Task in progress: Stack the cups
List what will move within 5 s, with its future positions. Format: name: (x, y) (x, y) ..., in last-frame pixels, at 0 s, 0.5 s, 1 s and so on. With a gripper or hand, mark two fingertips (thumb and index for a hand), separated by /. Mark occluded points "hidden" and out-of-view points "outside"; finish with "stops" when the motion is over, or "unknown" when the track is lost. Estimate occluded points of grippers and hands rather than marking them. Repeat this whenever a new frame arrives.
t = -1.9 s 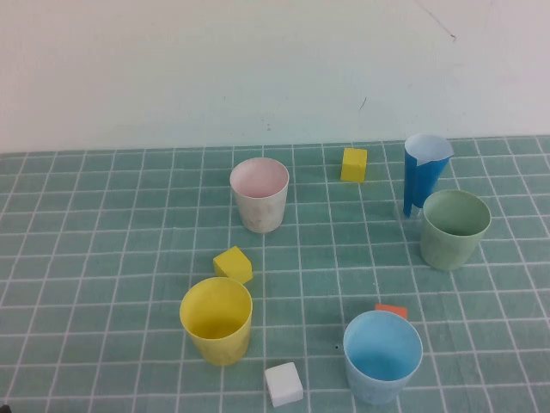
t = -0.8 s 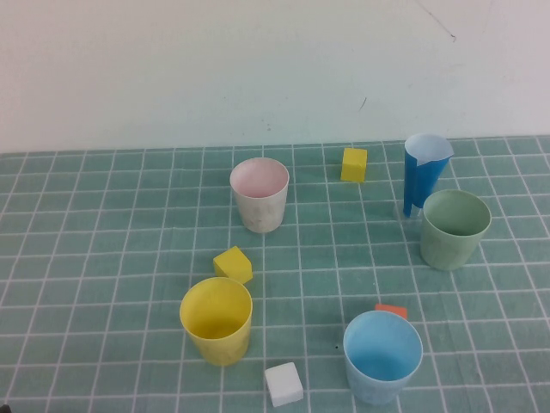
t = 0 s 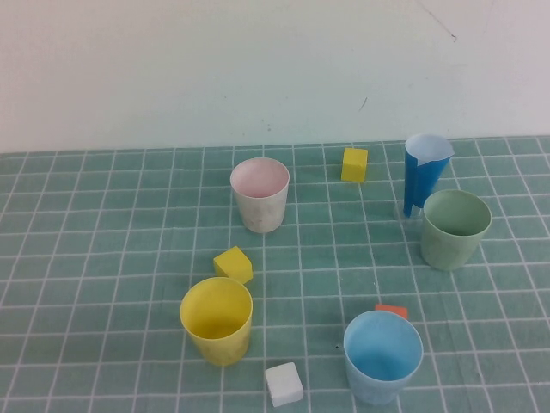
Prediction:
yellow cup: (217, 321) (217, 321) (217, 321) (216, 321) (215, 322) (234, 236) (252, 160) (259, 180) (260, 187) stops
robot's left gripper: outside outside (40, 298)/(40, 298) (156, 292)/(160, 294) (169, 294)/(209, 314) (204, 272)/(205, 272) (233, 123)/(234, 124) (233, 133)/(243, 139) outside (77, 64)/(78, 65) (39, 208)/(39, 208)
robot's right gripper: outside outside outside outside outside outside outside outside outside (446, 292)/(446, 292) (397, 324)/(401, 289)

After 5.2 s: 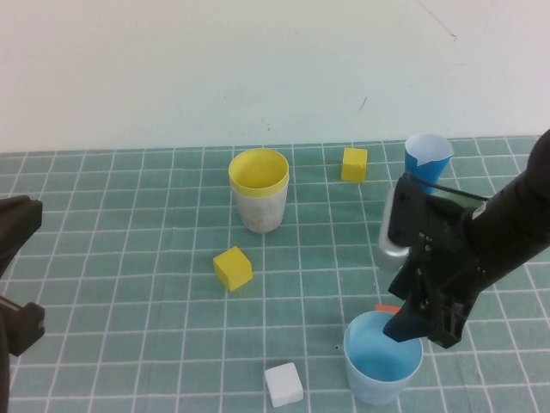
light blue cup: (382, 356) (380, 305) (402, 270) (430, 238) (452, 213) (452, 214) (453, 215) (452, 217) (440, 185) (369, 134) (281, 142)
green cup: (455, 229) (455, 229) (453, 228) (452, 226) (450, 225) (451, 225) (451, 225) (451, 226) (436, 194) (362, 143) (276, 150)
robot's left gripper: (35, 211)/(35, 212) (28, 208)/(28, 208) (21, 209)/(22, 209) (21, 211)/(21, 211) (22, 220)/(22, 220) (22, 234)/(22, 234) (22, 234)/(22, 234) (22, 239)/(22, 239) (22, 251)/(22, 251) (22, 253)/(22, 253) (20, 255)/(20, 255)
robot's right gripper: (392, 334)/(397, 298) (377, 301)/(377, 299) (477, 155)/(478, 153) (473, 164)/(474, 163) (453, 200)/(468, 181) (458, 221)/(473, 202) (458, 176)/(474, 157) (459, 205)/(472, 190) (455, 193)/(456, 191) (354, 107)/(355, 105) (292, 114)/(294, 112)

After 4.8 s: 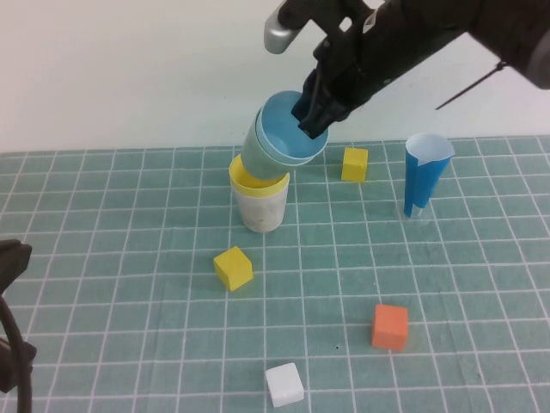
light blue cup: (287, 132) (271, 156) (260, 171) (257, 173) (258, 171) stops
green cup: (280, 140) (269, 164) (261, 180) stops
robot's left gripper: (20, 254)/(20, 254) (19, 260)/(20, 260) (6, 244)/(6, 244) outside outside outside outside outside outside stops
robot's right gripper: (300, 113)/(301, 111) (290, 131)/(292, 129) (283, 142)/(297, 122) (321, 33)/(324, 27) (525, 40)/(525, 39) outside outside stops

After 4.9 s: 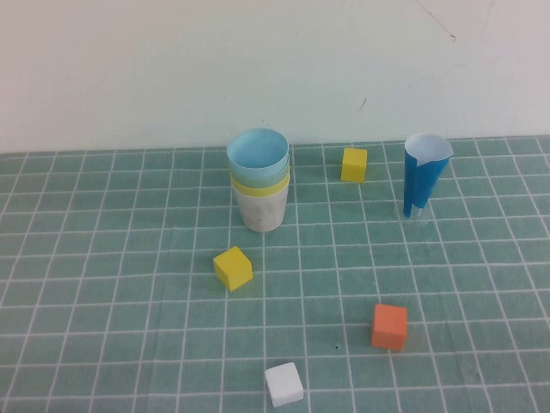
light blue cup: (259, 168) (259, 168) (259, 168) (259, 168) (259, 168) (259, 168) (259, 168) (259, 168) (259, 168) (259, 160) (259, 211)
human hand: outside outside outside outside outside outside outside outside outside (270, 165)/(255, 140) (269, 229)/(262, 213)

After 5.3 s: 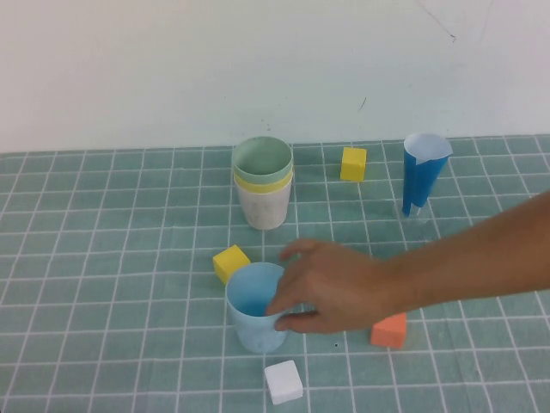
yellow cup: (263, 187) (268, 187) (263, 187) (251, 197) (254, 196) (268, 179) (287, 151) (306, 123) (453, 163) (487, 169) (484, 175)
green cup: (263, 176) (271, 175) (265, 147) (341, 198) (411, 286) (414, 292) stops
pale pink cup: (264, 194) (268, 193) (263, 196) (254, 206) (256, 205) (266, 205) (281, 205) (296, 206) stops
orange cube: (389, 326) (389, 326) (389, 326) (391, 330) (393, 341) (393, 346) stops
human hand: (278, 324)/(268, 311) (275, 188)/(267, 171) (272, 163)/(273, 144) (355, 216)/(356, 195) (350, 241)/(327, 215) (309, 185)/(282, 160) (315, 155)/(305, 138) (321, 126)/(328, 116) (468, 167)/(474, 155) (511, 164)/(511, 147) outside

